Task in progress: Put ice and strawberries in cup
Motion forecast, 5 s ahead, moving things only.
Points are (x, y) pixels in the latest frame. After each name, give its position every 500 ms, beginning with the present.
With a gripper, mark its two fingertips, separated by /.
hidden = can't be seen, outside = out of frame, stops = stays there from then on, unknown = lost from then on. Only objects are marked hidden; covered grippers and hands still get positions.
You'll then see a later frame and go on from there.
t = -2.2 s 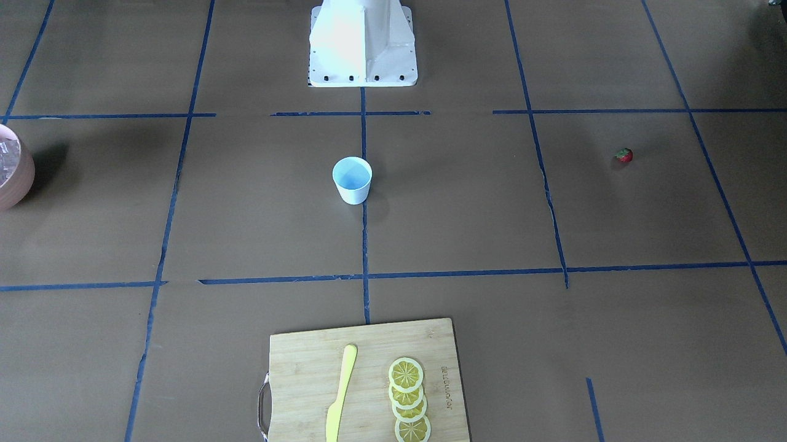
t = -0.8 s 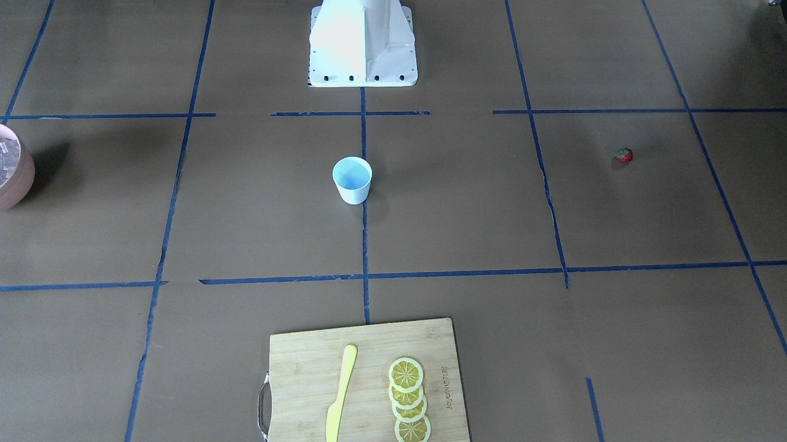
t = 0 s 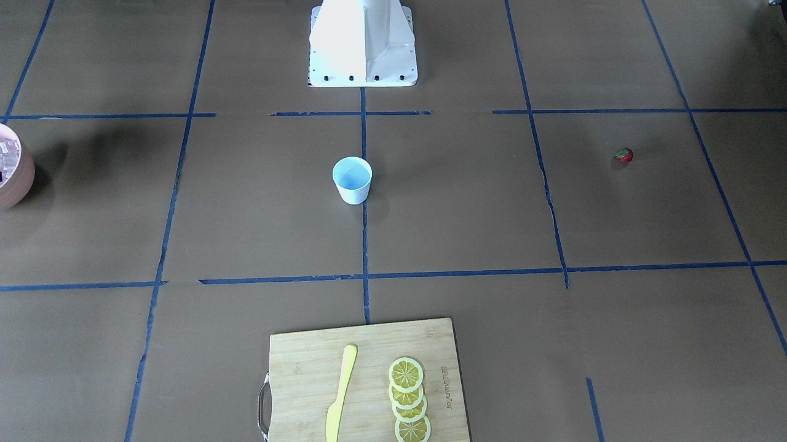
clear ice cube: hidden hidden (307, 168) (315, 168) (330, 169) (345, 169) hidden hidden hidden hidden hidden
robot's right gripper: (15, 181)/outside (164, 183)/(148, 189) (285, 173)/(270, 175) (333, 165)/(319, 167) (351, 164)/(337, 166) (357, 166)/(343, 168) (370, 161)/(329, 167) (315, 155)/(265, 161) (214, 145)/(159, 155) (101, 144)/(42, 158) outside

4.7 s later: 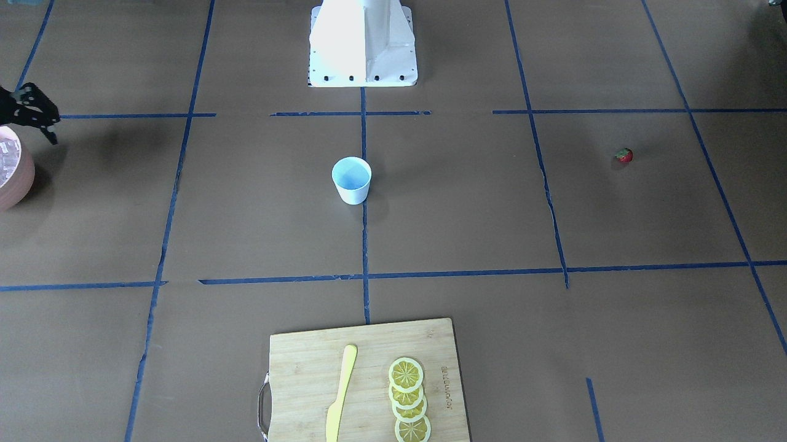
robot's right gripper: (55, 142)/outside outside outside outside outside stops

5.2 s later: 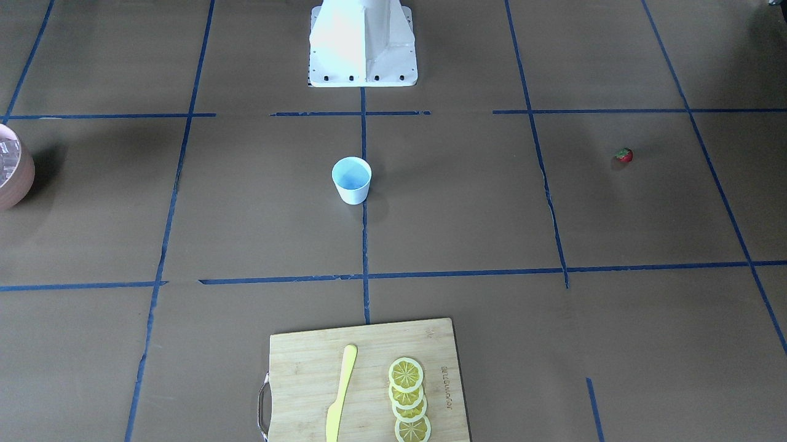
clear ice cube: hidden hidden hidden hidden (200, 166) (268, 166) (345, 167) hidden hidden hidden hidden
robot's right gripper: outside outside outside (26, 176)/(8, 184) (190, 167)/(174, 173) (310, 153)/(296, 155) (358, 163)/(344, 165) (361, 167)/(347, 169) (372, 160)/(333, 165) (299, 142)/(248, 148) (184, 140)/(129, 148)

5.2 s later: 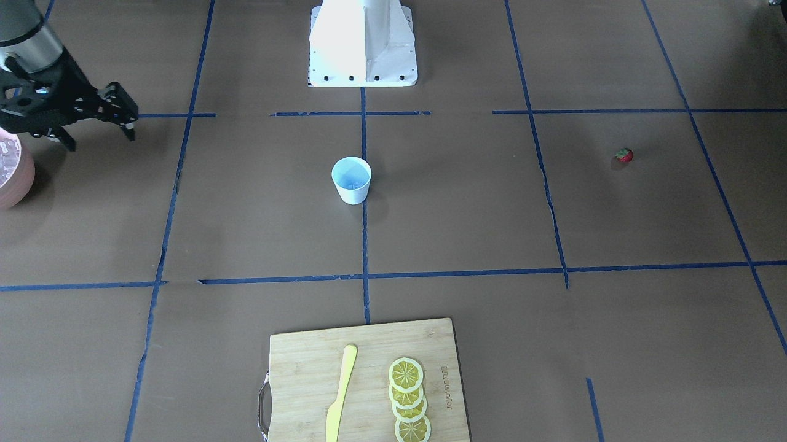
robot's right gripper: (130, 139)/(76, 148) (37, 138)/outside (6, 146)/outside (1, 151)/outside outside (3, 155)/outside (2, 155)/outside (0, 155)/outside outside outside outside

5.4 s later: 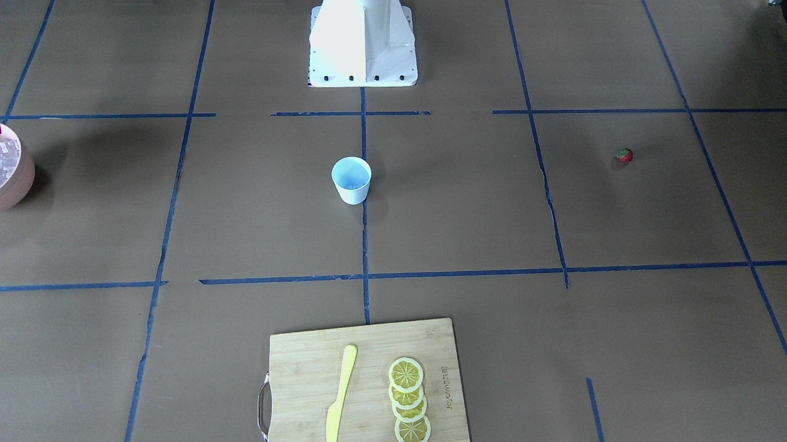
clear ice cube: hidden hidden (207, 162) (267, 167) (328, 172) (352, 177) (352, 181) stops
robot's left gripper: outside outside outside outside outside outside outside outside/(753, 167) (744, 162)/(702, 162) (698, 164)/(659, 167) (668, 158)/(630, 161)
robot's right gripper: outside (90, 150)/(76, 154) (241, 163)/(227, 166) (335, 164)/(323, 165) (358, 170)/(347, 170) (367, 168)/(340, 170) (361, 164)/(313, 166) (283, 176)/(228, 179) (156, 190)/(95, 199) (73, 191)/(9, 204) (66, 191)/(2, 204)

